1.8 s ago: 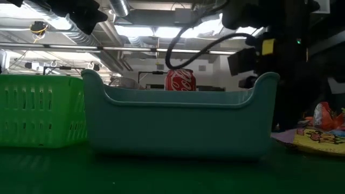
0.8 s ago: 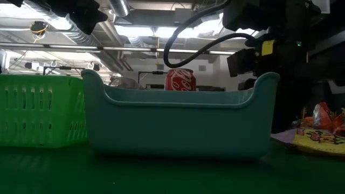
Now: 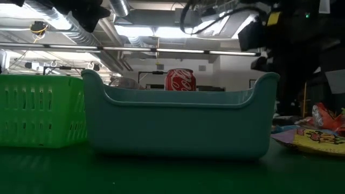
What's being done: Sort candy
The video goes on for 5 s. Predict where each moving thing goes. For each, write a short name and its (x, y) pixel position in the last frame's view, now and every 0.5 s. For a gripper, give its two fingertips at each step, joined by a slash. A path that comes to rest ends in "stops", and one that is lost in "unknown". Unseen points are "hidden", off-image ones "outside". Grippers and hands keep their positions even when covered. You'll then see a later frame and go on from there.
blue wrapped lollipop: hidden (227, 52) (195, 13) hidden hidden hidden hidden hidden hidden (73, 2) (72, 27)
robot's left gripper: (109, 12)/(101, 3) (137, 7)/outside outside outside outside outside outside outside outside (68, 15)/(68, 15) (53, 31)/(46, 22)
robot's right gripper: (285, 102)/(285, 102) (252, 63)/(252, 63) (192, 4)/(192, 5) outside outside outside outside outside outside/(183, 4) (242, 51)/(240, 54) (248, 69)/(250, 69)

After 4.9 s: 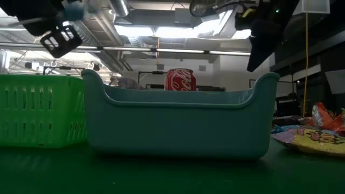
blue wrapped lollipop: (75, 12) (57, 86) (45, 131) stops
small orange candy: hidden hidden hidden hidden hidden hidden (246, 66) (191, 43) (137, 46) (122, 58) (119, 64)
robot's left gripper: (54, 21)/(51, 17) (55, 37)/(42, 21) (55, 37)/(42, 21) (55, 37)/(42, 21) (56, 37)/(43, 21) (56, 37)/(43, 21) (63, 39)/(52, 24) (72, 42)/(62, 28) stops
robot's right gripper: (249, 67)/(251, 68) (247, 79)/(252, 80) (253, 108)/(259, 106) (257, 126)/(262, 123) (260, 126)/(262, 125) (265, 111)/(267, 109) (251, 73)/(252, 72) (190, 38)/(192, 39) (127, 30)/(129, 33) (111, 54)/(114, 56) (111, 53)/(114, 55)

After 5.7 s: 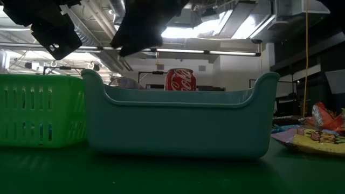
blue wrapped candy: hidden hidden hidden hidden hidden hidden hidden hidden (222, 63) (179, 15) (159, 2)
robot's left gripper: (74, 42)/(65, 29) (74, 41)/(65, 28) (81, 42)/(73, 30) (81, 42)/(73, 29) (81, 41)/(73, 29) (81, 41)/(73, 29) (81, 41)/(73, 29) (83, 39)/(75, 26) (111, 26)/(108, 16) (137, 16)/(137, 9) (145, 14)/(146, 9)
robot's right gripper: (114, 41)/(122, 50) (203, 33)/(198, 38) (254, 61)/(252, 62) (274, 109)/(280, 108) (266, 113)/(273, 112) (267, 122)/(271, 121) (269, 122)/(270, 122) (256, 110)/(256, 110) (212, 59)/(213, 59) (176, 2)/(176, 2) outside

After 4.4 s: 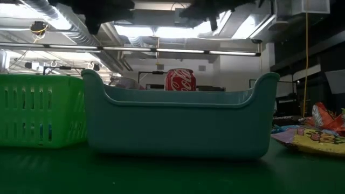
blue wrapped candy: (184, 18) (159, 2) hidden hidden hidden hidden hidden hidden (58, 2) (36, 124) (36, 129)
robot's left gripper: (134, 14)/(134, 7) (144, 16)/(145, 11) (146, 12)/(147, 6) (148, 12)/(149, 6) (150, 4)/(150, 0) (150, 2)/(150, 2) (150, 2)/(150, 2) outside (32, 14)/(31, 14) (33, 47)/(22, 35) (49, 51)/(36, 35)
robot's right gripper: (180, 11)/(180, 11) outside outside outside outside outside outside outside (213, 25)/(212, 33) (262, 57)/(260, 64) (304, 72)/(295, 78)

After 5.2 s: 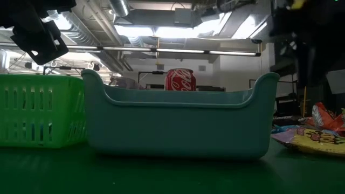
orange candy packet: (325, 116) (323, 119) (323, 120) (324, 120) (325, 120) (325, 120) (325, 121) (325, 121) (301, 87) (241, 2) hidden
robot's left gripper: (52, 52)/(39, 36) (52, 51)/(39, 36) (55, 52)/(43, 36) (63, 49)/(53, 34) (64, 49)/(54, 35) (64, 49)/(54, 35) (67, 50)/(58, 36) (67, 50)/(58, 36) (67, 50)/(58, 36) (74, 50)/(66, 38) (91, 24)/(81, 10)
robot's right gripper: (314, 79)/(304, 82) (331, 113)/(320, 113) (324, 114)/(323, 114) (325, 114)/(325, 114) (333, 114)/(331, 114) (340, 114)/(324, 114) (332, 111)/(315, 112) (326, 111)/(325, 111) (316, 93)/(316, 94) outside outside

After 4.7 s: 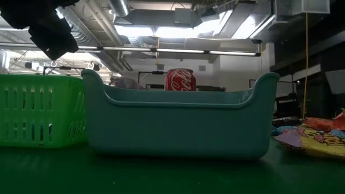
small yellow candy packet: hidden hidden hidden hidden hidden hidden hidden hidden (284, 119) (246, 80) (203, 40)
robot's left gripper: (75, 50)/(67, 37) outside outside outside (140, 17)/(140, 10) (150, 33)/(151, 28) (150, 35)/(151, 30) (150, 35)/(151, 29) (150, 34)/(151, 29) (151, 33)/(152, 27) (152, 29)/(153, 21)
robot's right gripper: outside (152, 2)/(152, 2) (132, 38)/(133, 38) (145, 28)/(147, 32) (217, 18)/(214, 23) (272, 58)/(267, 61) (284, 95)/(277, 97) (296, 125)/(288, 124) (292, 122)/(291, 122) (256, 79)/(256, 79) (197, 28)/(197, 28)

